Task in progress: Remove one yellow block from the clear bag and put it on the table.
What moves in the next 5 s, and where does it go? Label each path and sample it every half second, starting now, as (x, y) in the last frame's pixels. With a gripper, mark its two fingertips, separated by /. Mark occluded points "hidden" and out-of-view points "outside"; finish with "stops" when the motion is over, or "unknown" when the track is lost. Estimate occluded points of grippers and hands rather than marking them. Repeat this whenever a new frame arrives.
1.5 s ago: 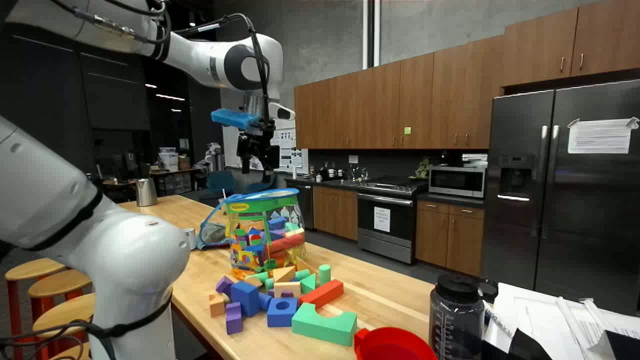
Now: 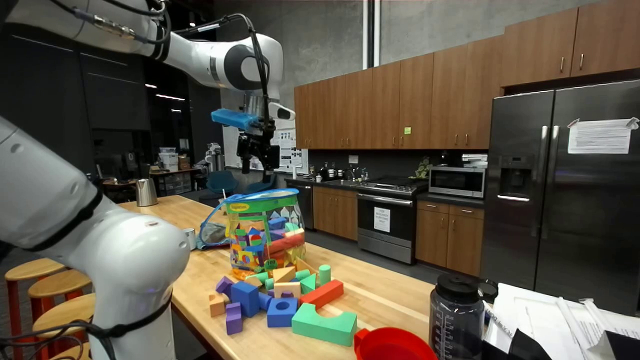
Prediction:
gripper: (266, 185)/(247, 176) (266, 185)/(247, 176) (266, 185)/(246, 176) (263, 175)/(241, 169) (245, 180)/(220, 175) (247, 186)/(221, 184) (248, 194)/(222, 196) (243, 198)/(216, 200) (248, 190)/(222, 192) (252, 192)/(229, 194) (257, 200)/(236, 202)

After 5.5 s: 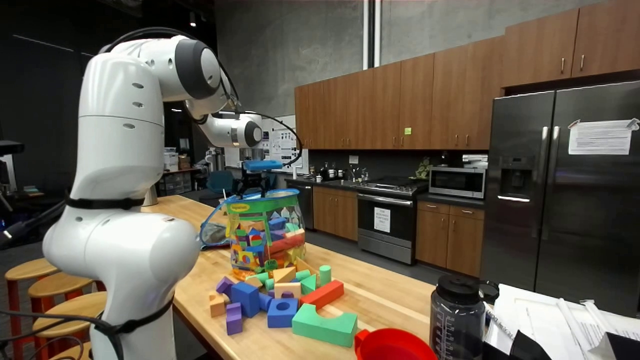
gripper: (262, 202)/(242, 205) (261, 204)/(241, 207) (267, 212)/(247, 216) (269, 218)/(250, 224) (271, 221)/(252, 228) (271, 216)/(252, 221) (270, 215)/(250, 220) (267, 222)/(247, 226) (262, 228)/(240, 232) (260, 231)/(239, 236) (266, 228)/(246, 235)

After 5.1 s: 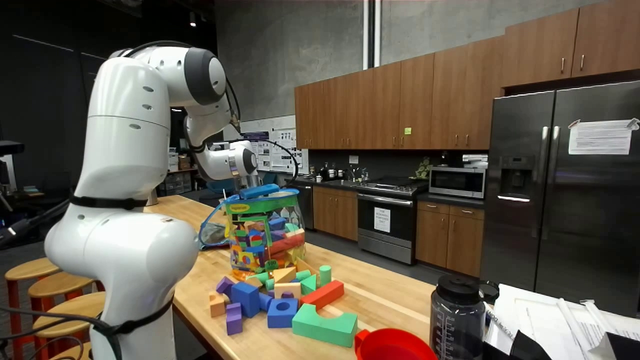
yellow block: hidden hidden hidden (260, 228) (265, 220) (273, 204) (283, 187) (292, 172) (299, 172) (302, 190) (290, 214)
gripper: (266, 229)/(246, 235) (261, 234)/(248, 238) (260, 235)/(249, 238) (263, 227)/(253, 230) (269, 214)/(260, 217) (278, 200)/(268, 203) (288, 186)/(279, 188) (297, 166)/(288, 169) (304, 166)/(294, 170) (309, 182)/(298, 188) (304, 205)/(292, 210)

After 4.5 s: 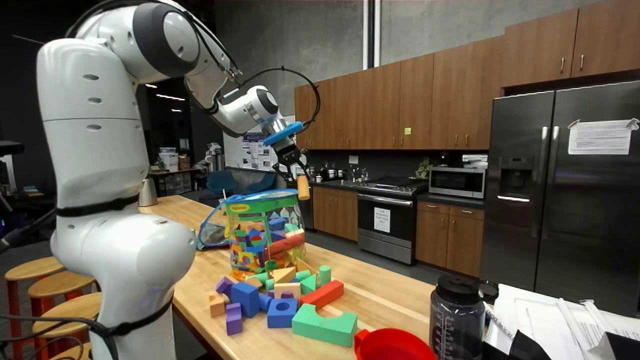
yellow block: (303, 188) (291, 212) (279, 237) (271, 247) (281, 247) (287, 250) (285, 255) (283, 256) stops
gripper: (309, 181)/(298, 187) (304, 203)/(293, 209) (287, 230)/(277, 234) (279, 241)/(269, 244) (287, 240)/(277, 244) (294, 242)/(283, 246) (294, 245)/(282, 250) (297, 241)/(277, 249) (294, 240)/(273, 247) (293, 225)/(271, 232) (297, 196)/(275, 204)

